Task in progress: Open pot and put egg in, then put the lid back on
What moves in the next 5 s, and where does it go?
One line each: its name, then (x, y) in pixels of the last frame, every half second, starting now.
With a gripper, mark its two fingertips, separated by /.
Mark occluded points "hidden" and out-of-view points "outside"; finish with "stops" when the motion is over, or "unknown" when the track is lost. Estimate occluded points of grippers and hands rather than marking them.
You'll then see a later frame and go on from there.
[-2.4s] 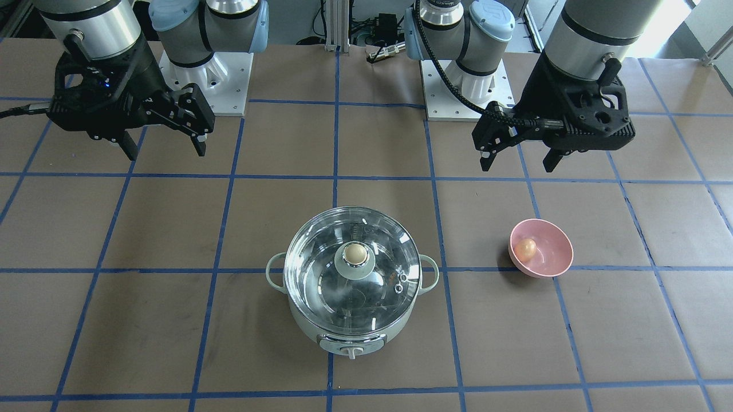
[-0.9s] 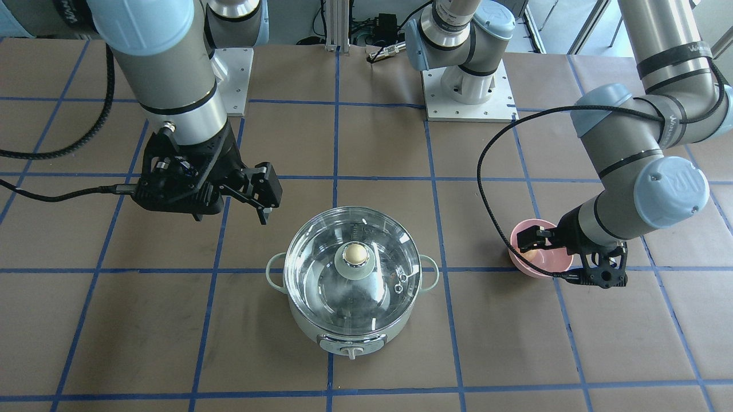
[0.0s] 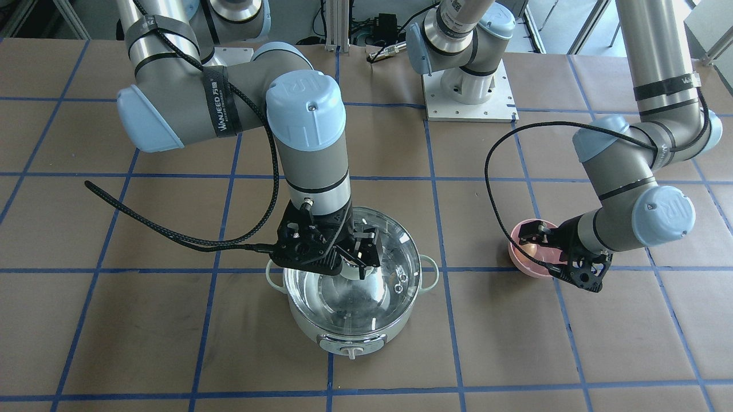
glass pot lid: (352, 269) (352, 269) (352, 269) (315, 263) (277, 257) (239, 251) (149, 248) (96, 245) stops
brown egg: (526, 247) (526, 247) (526, 247) (528, 250) (529, 253) (531, 256) (532, 257) (533, 257) (536, 253) (542, 243) (468, 251)
robot's left gripper: (559, 257)/(522, 242) (558, 251)/(522, 237) (558, 253)/(522, 242) (557, 254)/(521, 244) (556, 254)/(520, 245) (550, 254)/(522, 247) (543, 252)/(526, 248) (543, 253)/(523, 248) (541, 254)/(524, 249) (548, 244)/(530, 239) (525, 239)/(504, 232)
robot's right gripper: (360, 276)/(308, 268) (380, 271)/(330, 261) (377, 266)/(330, 258) (367, 264)/(340, 260) (355, 251)/(327, 247) (259, 244)/(228, 242) (145, 242)/(112, 243) (100, 238)/(66, 241) stops

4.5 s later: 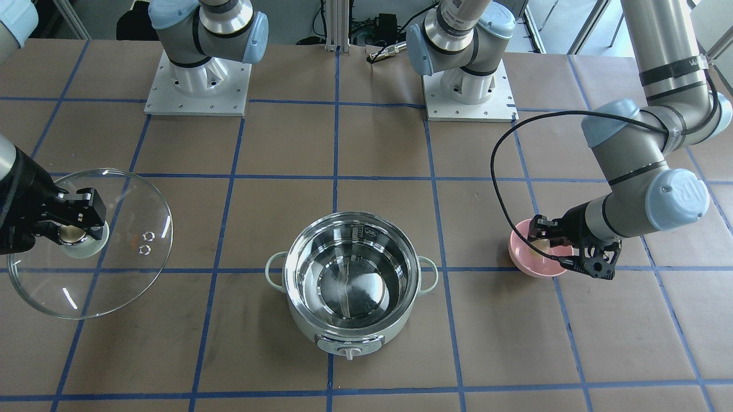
glass pot lid: (90, 244) (90, 244) (90, 244) (90, 244) (90, 244) (90, 244) (90, 244) (90, 244) (99, 247) (119, 254) (138, 262)
brown egg: (543, 243) (464, 251) (384, 260) (347, 266) (353, 270) (357, 273) (355, 274) (354, 277) (351, 273) (345, 262) (338, 251)
robot's left gripper: (548, 243)/(530, 238) (522, 240)/(500, 232) (413, 260)/(388, 251) (348, 269)/(327, 257) (367, 270)/(348, 258) (372, 272)/(354, 261) (368, 276)/(350, 264) (369, 278)/(347, 262) (379, 257)/(339, 231) (452, 186)/(399, 167) (494, 141)/(438, 135)
robot's right gripper: (98, 237)/(64, 241) (98, 237)/(65, 241) (98, 237)/(65, 241) (98, 236)/(65, 241) (99, 236)/(65, 240) (99, 236)/(65, 240) (99, 236)/(65, 240) (99, 236)/(65, 240) (98, 236)/(65, 240) (102, 238)/(69, 240) (143, 253)/(110, 251)

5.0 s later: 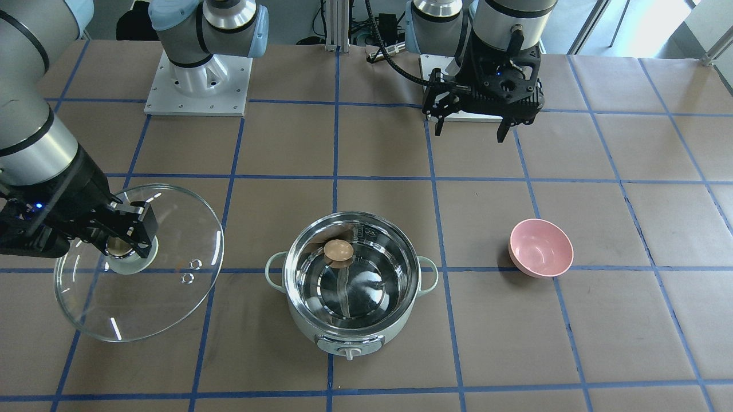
glass pot lid: (140, 262) (214, 275) (270, 281) (306, 279) (342, 277) (346, 275) stops
robot's left gripper: (496, 140)/(440, 135) (511, 142)/(455, 140) (515, 146)/(460, 144) (513, 147)/(459, 145) (513, 147)/(459, 144) (513, 147)/(459, 145) (510, 148)/(457, 146) stops
robot's right gripper: (146, 254)/(114, 252) (228, 267)/(198, 262) (282, 275)/(251, 269) (315, 271)/(285, 265) (353, 270)/(324, 264) (372, 265)/(345, 260) (370, 263)/(343, 257) (369, 263)/(342, 258) (369, 263)/(341, 259) (366, 265)/(339, 261) (366, 269)/(339, 265)

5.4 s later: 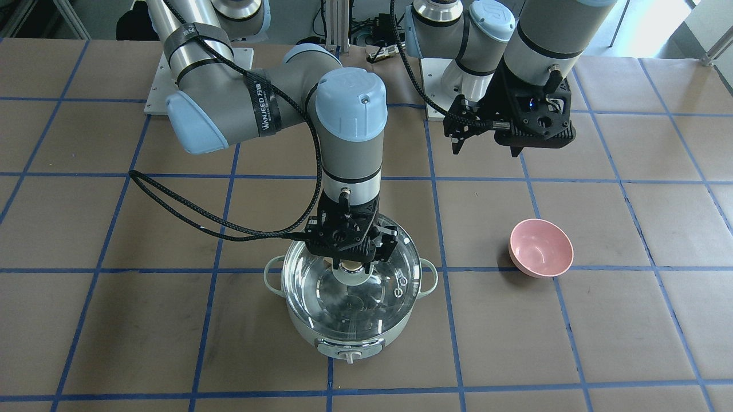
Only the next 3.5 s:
robot's right gripper: (366, 271)/(339, 267) (365, 272)/(338, 267) (368, 272)/(335, 267) (370, 272)/(319, 265) (313, 241)/(256, 240) (214, 161)/(150, 165) (199, 131)/(135, 136) (196, 128)/(132, 132)

